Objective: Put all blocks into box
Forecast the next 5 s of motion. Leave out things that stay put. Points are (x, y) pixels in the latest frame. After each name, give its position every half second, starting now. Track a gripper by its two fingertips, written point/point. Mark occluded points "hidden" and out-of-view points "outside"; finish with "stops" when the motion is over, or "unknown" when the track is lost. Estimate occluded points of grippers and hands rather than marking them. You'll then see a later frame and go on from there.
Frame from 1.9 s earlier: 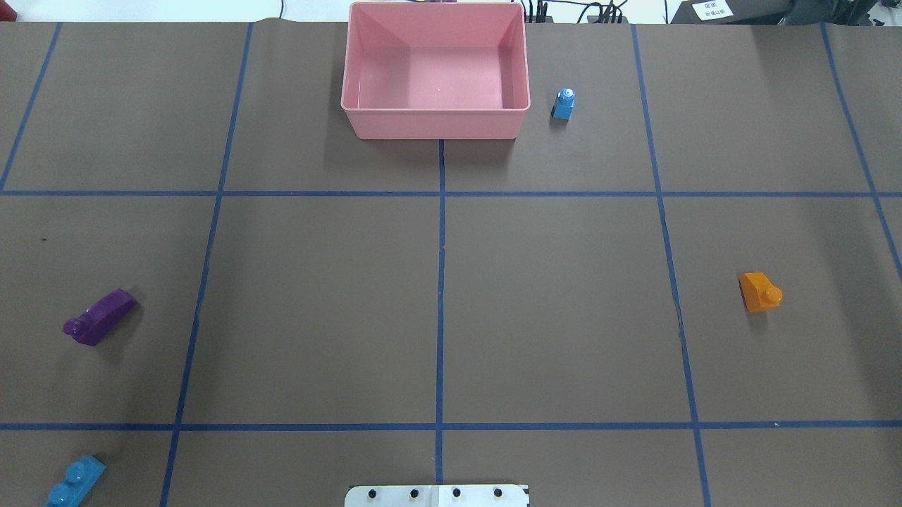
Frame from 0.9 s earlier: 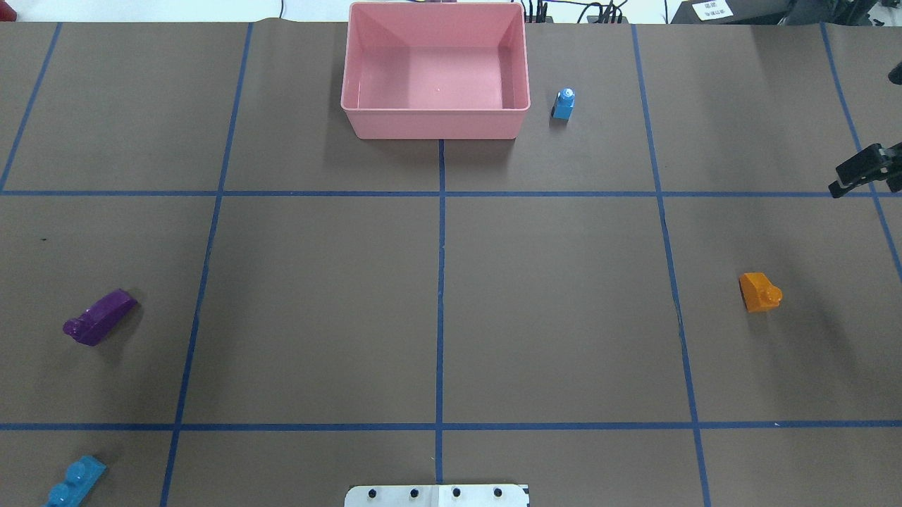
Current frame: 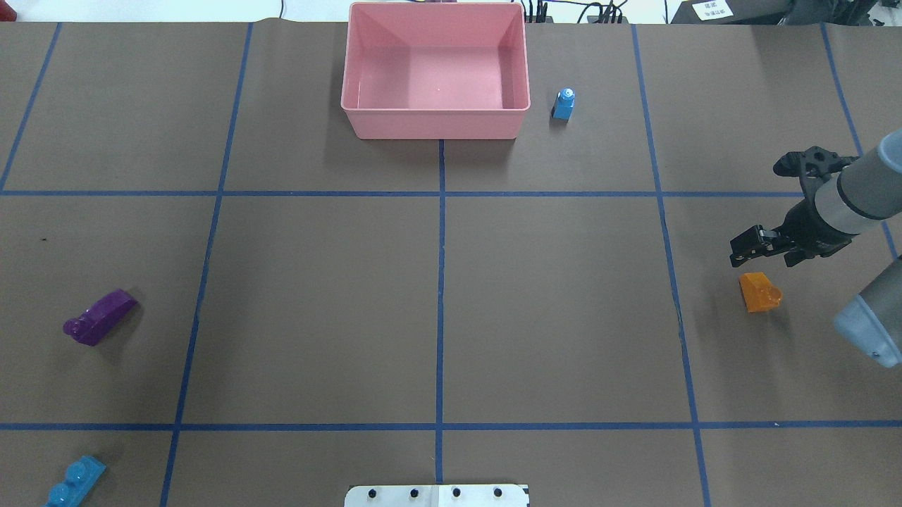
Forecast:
orange block: (761, 292) (761, 292) (761, 292) (777, 257) (788, 214) (773, 159) (746, 116) (718, 88) (685, 78) (659, 73) (638, 66)
robot's left gripper: outside outside outside outside outside outside/(18, 287) (32, 287)/(75, 313) (51, 298)/(91, 325) (65, 310)/(104, 337) (75, 312)/(109, 337) (93, 321)/(108, 331)
robot's right gripper: (732, 262)/(782, 261) (732, 288)/(782, 287) (740, 297)/(774, 296) (758, 270)/(776, 271) (778, 222)/(796, 224) (758, 170)/(777, 170) (730, 119)/(750, 118) (699, 98)/(720, 96) (670, 89)/(691, 86) (641, 85)/(661, 82) (626, 79)/(646, 76)

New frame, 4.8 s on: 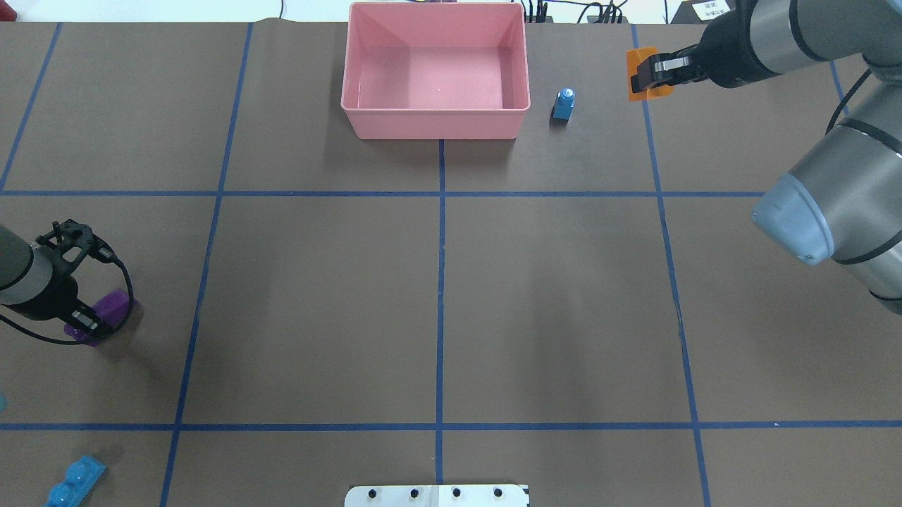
orange block: (648, 73) (618, 57) (540, 38) (492, 27) (464, 66) (452, 80) stops
purple block: (100, 317) (102, 316) (107, 317) (110, 307) (122, 260) (171, 186) (246, 109) (355, 51) (403, 30) stops
robot's left gripper: (86, 318)/(109, 335) (95, 321)/(110, 331) (100, 323)/(116, 332) (102, 314)/(118, 323) (109, 281)/(125, 288) (168, 202)/(187, 204) (246, 118)/(268, 112) (355, 53)/(375, 41) (411, 25)/(429, 14) (396, 33)/(413, 23) (396, 34)/(413, 25)
robot's right gripper: (633, 85)/(654, 82) (605, 68)/(625, 65) (525, 40)/(545, 37) (477, 26)/(496, 23) (461, 31)/(483, 28) (443, 19)/(495, 12) (515, 35)/(568, 23) (581, 59)/(631, 39) (590, 68)/(635, 54) (580, 79)/(623, 67) (556, 85)/(598, 73)

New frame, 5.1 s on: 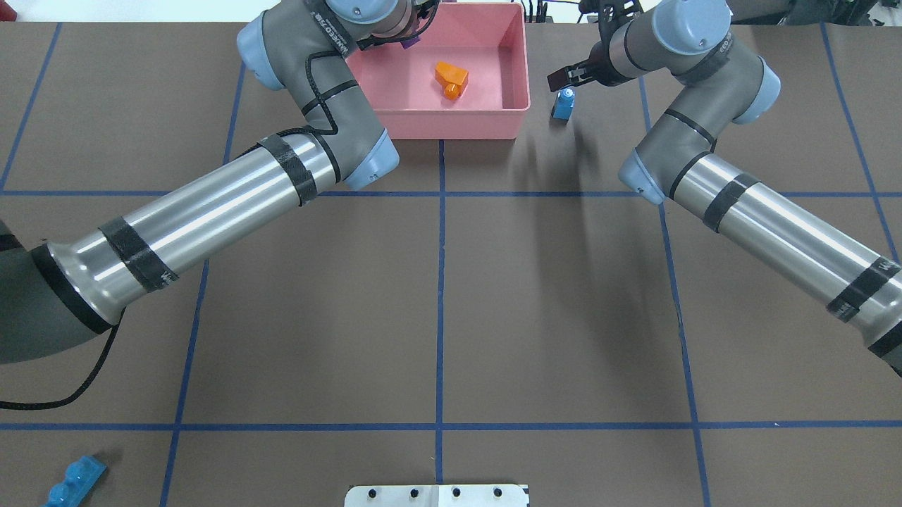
purple block: (404, 32) (424, 73) stops
small blue block: (564, 104) (564, 104) (564, 104) (564, 104) (564, 104) (559, 92) (569, 72) (566, 54) (521, 53) (492, 46) (490, 72)
robot's left gripper: (396, 34)/(414, 24) (386, 34)/(429, 11) (387, 28)/(434, 4) (391, 25)/outside (396, 27)/(445, 2) (368, 51)/(422, 30) (252, 126)/(310, 113) (173, 184)/(234, 178) (104, 245)/(166, 246) (73, 309)/(136, 311) (87, 376)/(149, 384)
robot's right gripper: (554, 86)/(596, 74) (552, 97)/(593, 85) (544, 102)/(585, 90) (543, 106)/(582, 94) (549, 106)/(573, 99) (549, 94)/(564, 90) (555, 72)/(572, 68) (563, 47)/(581, 44) (512, 52)/(530, 49) (478, 45)/(496, 43) (452, 26)/(485, 25)

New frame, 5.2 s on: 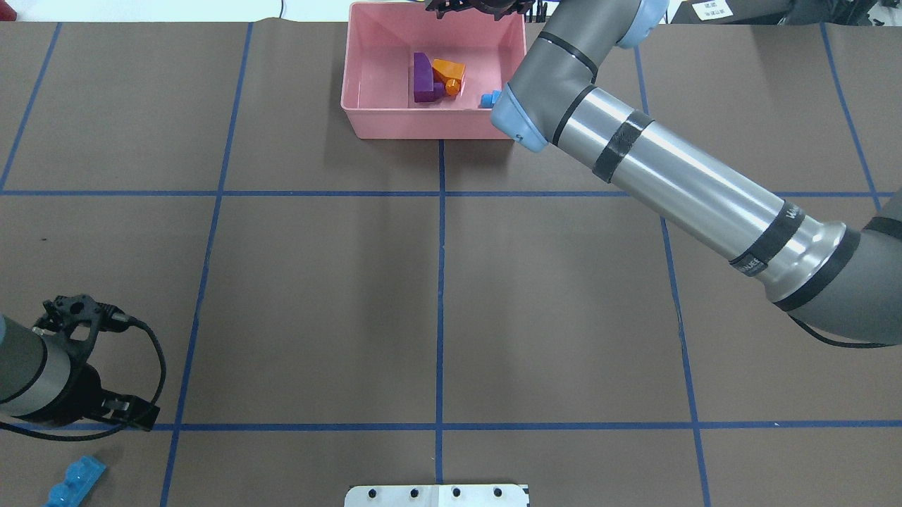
long blue block: (75, 484) (75, 484) (75, 484) (75, 484) (75, 484) (75, 484) (75, 484) (79, 487) (80, 477) (89, 452) (122, 402)
robot's left gripper: (88, 408)/(149, 420) (60, 463)/(119, 483) (20, 483)/outside (17, 490)/outside (28, 491)/outside (32, 496)/outside (39, 498)/outside (55, 506)/outside outside (72, 467)/(92, 474) (116, 408)/(135, 414)
robot's right gripper: (443, 14)/(493, 15) (478, 19)/(535, 23) (531, 46)/(586, 48) (589, 36)/(645, 37) (636, 42)/(691, 39) (658, 56)/(713, 50) (709, 86)/(762, 77) (795, 110)/(846, 97) (888, 189)/outside outside outside

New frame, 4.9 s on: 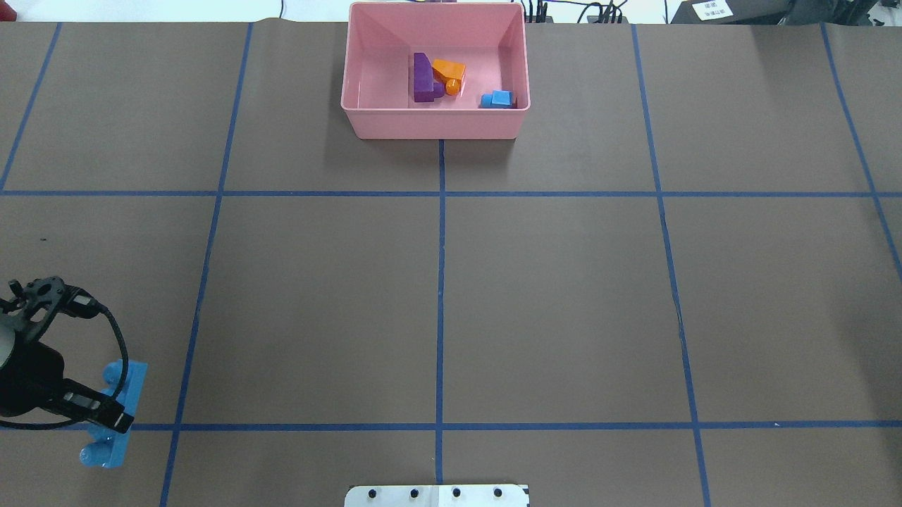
long blue block: (114, 414) (164, 344) (235, 260) (267, 227) (298, 196) (330, 164) (369, 128) (407, 91) (439, 56) (443, 29) (451, 56)
robot's left gripper: (109, 419)/(128, 425) (160, 348)/(178, 352) (232, 271)/(251, 271) (265, 236)/(285, 235) (287, 210)/(308, 209) (327, 181)/(348, 178) (357, 161)/(379, 157) (399, 125)/(421, 119) (436, 62)/(456, 50) (432, 35)/(447, 20) (418, 45)/(433, 29)

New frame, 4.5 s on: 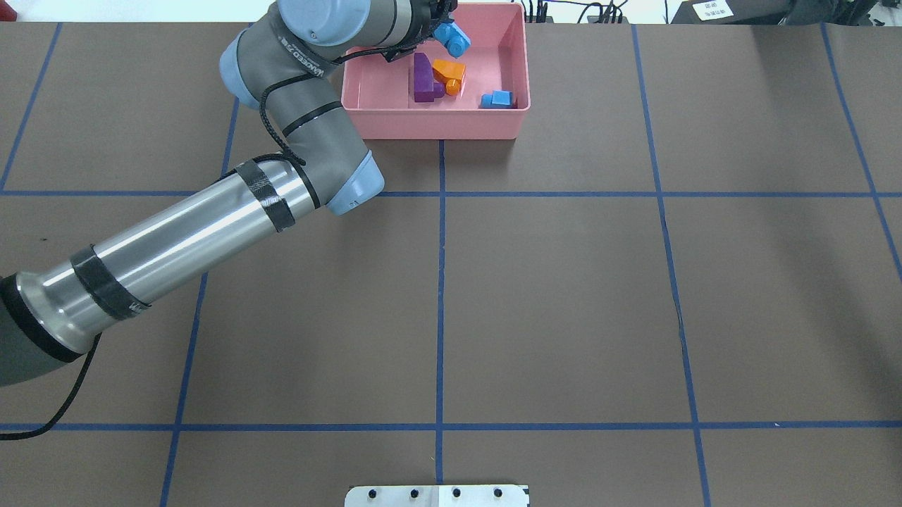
long blue block: (443, 28) (451, 55) (462, 78) (474, 86) (474, 87) (474, 87) (474, 87) (474, 87) hidden (474, 87) (474, 87)
green block: hidden hidden (855, 47) (739, 24) (611, 24) (519, 37) (473, 47) (430, 62) (427, 105) stops
robot's left gripper: (433, 34)/(448, 19) (418, 44)/(433, 29) (401, 54)/(438, 17) (342, 55)/(381, 15) (233, 61)/(278, 28) (147, 76)/(205, 55) (64, 105)/(128, 96) (43, 114)/(108, 108) (30, 121)/(96, 117) outside/(43, 171) outside/(11, 209)
robot's right gripper: outside outside (845, 47)/(870, 42) (715, 22)/(739, 19) (593, 19)/(615, 16) (487, 29)/(508, 28) (433, 38)/(453, 37) (420, 45)/(444, 45) (406, 34)/(460, 36) (492, 17)/(553, 15) (710, 57)/(769, 44)

